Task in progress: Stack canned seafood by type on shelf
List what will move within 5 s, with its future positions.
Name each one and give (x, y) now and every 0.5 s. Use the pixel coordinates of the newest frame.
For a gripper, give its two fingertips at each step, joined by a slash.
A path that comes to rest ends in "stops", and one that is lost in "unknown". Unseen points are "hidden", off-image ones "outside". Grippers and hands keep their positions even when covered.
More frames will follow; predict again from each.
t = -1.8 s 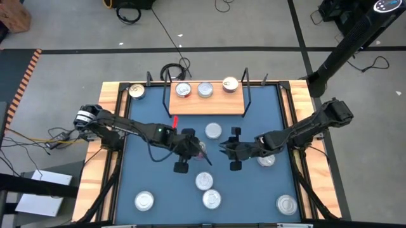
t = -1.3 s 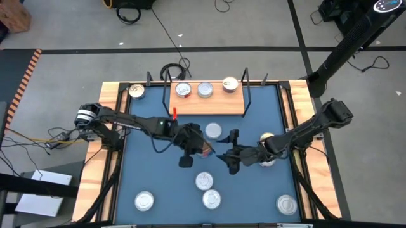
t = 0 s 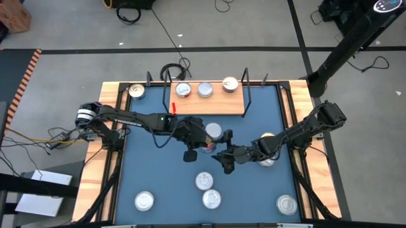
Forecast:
small pink-labeled can: (207, 145) (208, 145) (208, 146) (209, 141) (212, 124) (218, 93) hidden hidden hidden hidden hidden
robot's left gripper: (207, 146)/(207, 146) (207, 146)/(207, 146) (207, 146)/(207, 147) (205, 145)/(204, 150) (198, 140)/(197, 145) (199, 133)/(198, 138) stops
robot's right gripper: (212, 156)/(211, 141) (210, 152)/(210, 141) (210, 151)/(209, 143) (211, 147)/(211, 139) (214, 127)/(214, 120) (220, 95)/(220, 87) (225, 85)/(225, 77) (229, 85)/(229, 77) (229, 86)/(230, 77) stops

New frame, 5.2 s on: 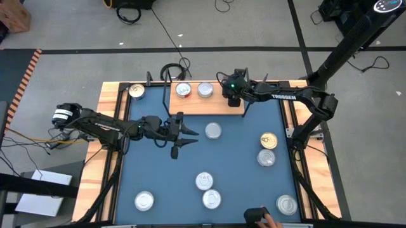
robot's right gripper: (229, 90)/(231, 79) (229, 88)/(231, 78) (228, 88)/(232, 77) (226, 88)/(229, 77) (221, 93)/(222, 88) (215, 104)/(215, 104) (212, 121)/(212, 121) (220, 146)/(220, 146) (241, 167)/(241, 167) (268, 185)/(268, 185) (280, 197)/(279, 195)

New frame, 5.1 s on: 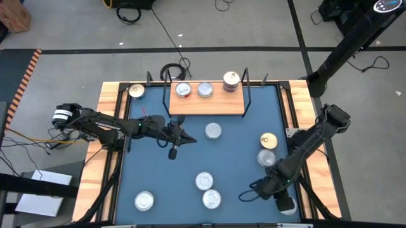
wide silver can: (287, 205) (287, 205) (286, 204) (281, 202) (262, 189) (240, 166) (229, 155) (225, 152) stops
robot's right gripper: (281, 199)/(279, 195) (281, 203)/(278, 198) (284, 199)/(281, 195) (278, 194)/(278, 193) (262, 181)/(262, 181) (245, 158)/(245, 158) (230, 145)/(230, 145) (229, 153)/(229, 152) (226, 161)/(226, 156) stops

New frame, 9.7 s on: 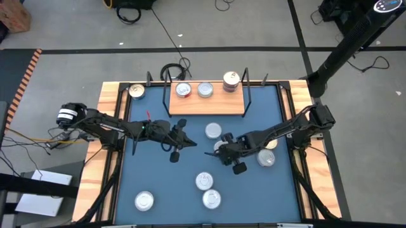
wide silver can: (222, 149) (219, 152) (219, 152) (217, 154) (214, 156) (213, 155) (212, 153) (211, 152) (210, 150) (207, 149) (207, 147)
robot's left gripper: (197, 145)/(197, 145) (197, 147)/(197, 148) (203, 144)/(203, 144) (207, 145)/(207, 145) (207, 150)/(207, 150) (207, 149)/(207, 149) (207, 148)/(207, 148) (207, 147)/(207, 147) (206, 148)/(206, 148) (207, 148)/(207, 148) (204, 146)/(204, 146)
robot's right gripper: (225, 157)/(225, 157) (220, 156)/(220, 156) (230, 155)/(230, 155) (224, 152)/(224, 152) (225, 157)/(225, 157) (219, 163)/(219, 162) (217, 159)/(217, 159) (216, 157)/(216, 157) (213, 153)/(213, 153) (213, 152)/(213, 152) (212, 150)/(213, 149)

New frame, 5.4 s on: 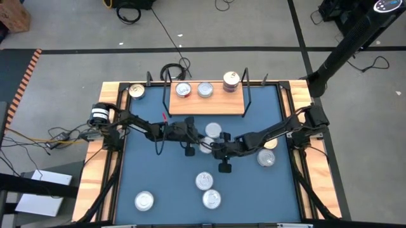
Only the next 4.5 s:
robot's right gripper: (215, 155)/(215, 154) (209, 148)/(209, 148) (209, 153)/(209, 153) (210, 152)/(210, 152) (207, 150)/(207, 149) (215, 156)/(217, 148) (214, 156)/(218, 144) (214, 156)/(216, 143) (211, 156)/(213, 143) (209, 154)/(212, 141)

